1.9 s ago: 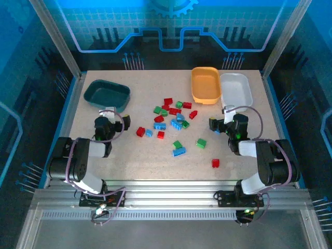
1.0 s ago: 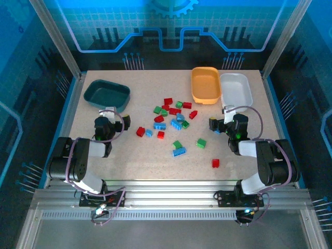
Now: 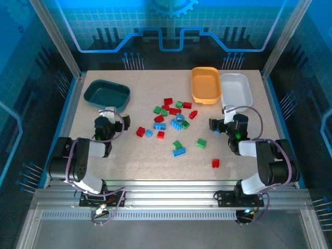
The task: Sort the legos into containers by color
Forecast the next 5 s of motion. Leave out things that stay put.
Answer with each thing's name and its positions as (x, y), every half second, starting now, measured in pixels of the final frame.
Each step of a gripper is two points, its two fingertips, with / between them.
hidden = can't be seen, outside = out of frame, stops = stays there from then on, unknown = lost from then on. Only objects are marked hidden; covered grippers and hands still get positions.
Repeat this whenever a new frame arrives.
dark teal container: (107, 96) (107, 96) (107, 96) (107, 96) (108, 94) (119, 88) (134, 83) (141, 82) (142, 86) (145, 92) (146, 93)
orange container: (206, 85) (206, 85) (206, 85) (206, 85) (206, 85) (206, 85) (201, 82) (184, 79) (175, 87) (175, 92) (175, 92)
white container: (236, 92) (236, 92) (236, 92) (236, 92) (236, 92) (236, 92) (230, 90) (212, 86) (204, 93) (204, 99) (205, 100)
red lego brick: (168, 101) (168, 101) (168, 101) (168, 101) (168, 101) (168, 101) (168, 101) (168, 101) (166, 108) (168, 113) (169, 114)
red lego brick: (165, 108) (165, 108) (165, 108) (165, 108) (165, 108) (165, 108) (165, 108) (165, 108) (164, 112) (164, 117) (164, 118)
green lego brick: (164, 113) (164, 113) (164, 113) (164, 113) (164, 113) (164, 113) (164, 113) (164, 113) (164, 118) (164, 122) (163, 123)
green lego brick: (179, 105) (179, 105) (179, 105) (179, 105) (179, 105) (179, 105) (179, 105) (179, 105) (178, 109) (177, 114) (177, 115)
red lego brick: (187, 105) (187, 105) (187, 105) (187, 105) (187, 105) (187, 105) (187, 105) (187, 105) (186, 109) (185, 114) (185, 115)
long red lego brick: (175, 112) (175, 112) (175, 112) (175, 112) (175, 112) (175, 112) (175, 112) (175, 112) (174, 115) (174, 120) (174, 120)
small blue lego brick: (180, 118) (180, 118) (180, 118) (180, 118) (180, 118) (180, 118) (180, 118) (180, 118) (180, 119) (181, 124) (182, 125)
robot's left gripper: (109, 115)/(126, 115) (87, 96)/(104, 87) (91, 106)/(102, 91) (104, 105)/(109, 95) (107, 110)/(111, 102) (108, 99)/(110, 98) (125, 91)/(126, 91) (127, 91)/(128, 91) (127, 93)/(128, 93) (132, 99)/(133, 99) (132, 96)/(133, 97)
robot's right gripper: (212, 118)/(229, 114) (212, 118)/(229, 114) (218, 84)/(238, 83) (228, 102)/(241, 109) (223, 95)/(236, 100) (217, 89)/(228, 91) (216, 91)/(219, 91) (194, 85)/(195, 85) (187, 92)/(189, 92) (188, 99)/(190, 99) (188, 93)/(198, 95)

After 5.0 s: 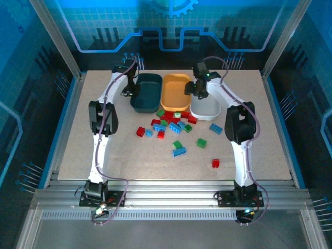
long blue lego brick: (216, 129) (216, 129) (216, 129) (216, 129) (216, 129) (216, 129) (215, 129) hidden hidden (203, 104) (203, 104)
robot's left gripper: (132, 97)/(133, 97) (128, 96)/(137, 97) (123, 102)/(140, 97) (117, 115)/(133, 109) (137, 106)/(147, 95) (148, 107)/(159, 96) (148, 107)/(159, 96) (147, 108)/(158, 97) (136, 132)/(145, 122) (133, 139)/(142, 128) (146, 131)/(156, 120)
robot's right gripper: (188, 93)/(199, 94) (212, 114)/(221, 116) (205, 118)/(213, 120) (203, 112)/(211, 114) (210, 126)/(226, 130) (206, 124)/(221, 130) (210, 125)/(218, 129) (210, 119)/(219, 121) (206, 101)/(215, 102) (201, 96)/(211, 97) (201, 99)/(215, 101)

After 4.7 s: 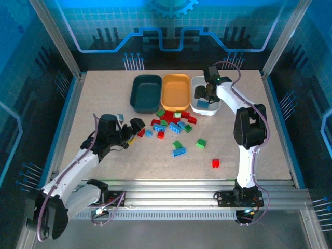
green lego brick: (201, 143) (201, 143) (201, 143) (200, 145) hidden hidden (178, 102) stops
robot's left gripper: (135, 137)/(145, 125) (155, 134)/(167, 125) (157, 151)/(170, 143) (149, 152)/(162, 143) (141, 143)/(152, 132) (142, 128)/(153, 117) (143, 122)/(154, 111) (143, 122)/(154, 111) (144, 124)/(155, 113) (145, 124)/(155, 113) (135, 123)/(145, 110)
robot's right gripper: (198, 96)/(212, 98) (198, 118)/(212, 119) (196, 141)/(211, 139) (196, 144)/(204, 143) (191, 111)/(200, 111) (179, 98)/(187, 98) (173, 98)/(185, 97) (196, 125)/(212, 125) (208, 158)/(223, 160) (211, 163)/(218, 164) (193, 127)/(199, 128)

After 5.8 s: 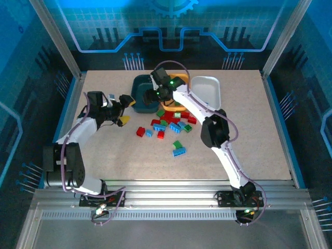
long blue lego brick: (179, 151) (179, 151) (179, 151) hidden (210, 102) (210, 100) (209, 98) (208, 95) stops
robot's left gripper: (129, 116)/(135, 102) (144, 131)/(152, 119) (150, 139)/(160, 128) (149, 138)/(159, 127) (156, 133)/(166, 121) (153, 127)/(163, 118) (150, 136)/(161, 126) (142, 138)/(153, 129) (141, 141)/(151, 131) (136, 142)/(146, 131) (132, 141)/(144, 131)
robot's right gripper: (147, 100)/(159, 98) (173, 130)/(190, 125) (172, 156)/(188, 149) (178, 146)/(189, 143) (205, 100)/(217, 101) (202, 96)/(218, 97) (176, 148)/(188, 143) (174, 145)/(179, 141) (176, 127)/(181, 125) (174, 99)/(178, 98) (174, 104)/(185, 102)

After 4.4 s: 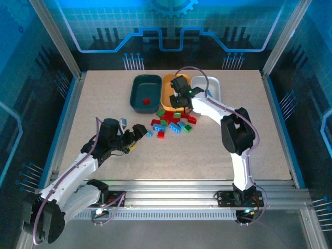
red lego brick: hidden hidden hidden (141, 132) (143, 120) (147, 101) (151, 102) (154, 103) stops
small blue lego brick: (149, 133) (150, 135) (151, 136) (153, 137) (159, 145) (164, 151) hidden hidden hidden hidden hidden
robot's left gripper: (137, 143)/(147, 132) (133, 146)/(145, 135) (133, 130)/(146, 126) (136, 131)/(145, 129) (136, 133)/(142, 132) (144, 98)/(150, 97) (142, 96)/(154, 92) (137, 113)/(150, 104) (132, 138)/(143, 128) (130, 151)/(139, 140) (133, 156)/(141, 145)
robot's right gripper: (174, 102)/(179, 101) (170, 97)/(182, 95) (187, 125)/(199, 124) (193, 130)/(206, 128) (198, 135)/(210, 134) (195, 137)/(208, 136) (187, 141)/(200, 139) (161, 152)/(171, 145) (162, 148)/(167, 145) (166, 139)/(171, 136) (196, 95)/(202, 95)

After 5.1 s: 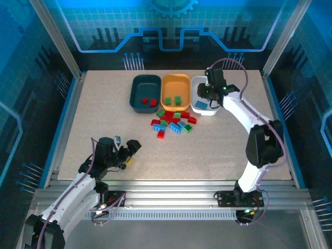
red lego brick: (161, 135) (161, 135) (161, 135) (161, 135) (161, 135) hidden (152, 92) stops
robot's left gripper: (133, 158)/(141, 146) (134, 159)/(142, 148) (154, 130)/(170, 128) (156, 133)/(167, 135) (159, 134)/(164, 135) (146, 101)/(151, 99) (145, 94)/(158, 87) (143, 101)/(153, 89) (144, 103)/(153, 90) stops
robot's right gripper: (201, 90)/(206, 91) (199, 91)/(209, 92) (191, 119)/(203, 119) (203, 125)/(216, 127) (204, 125)/(217, 127) (204, 125)/(217, 127) (200, 126)/(213, 127) (173, 127)/(185, 123) (171, 125)/(179, 121) (168, 126)/(174, 122) (169, 129)/(174, 124)

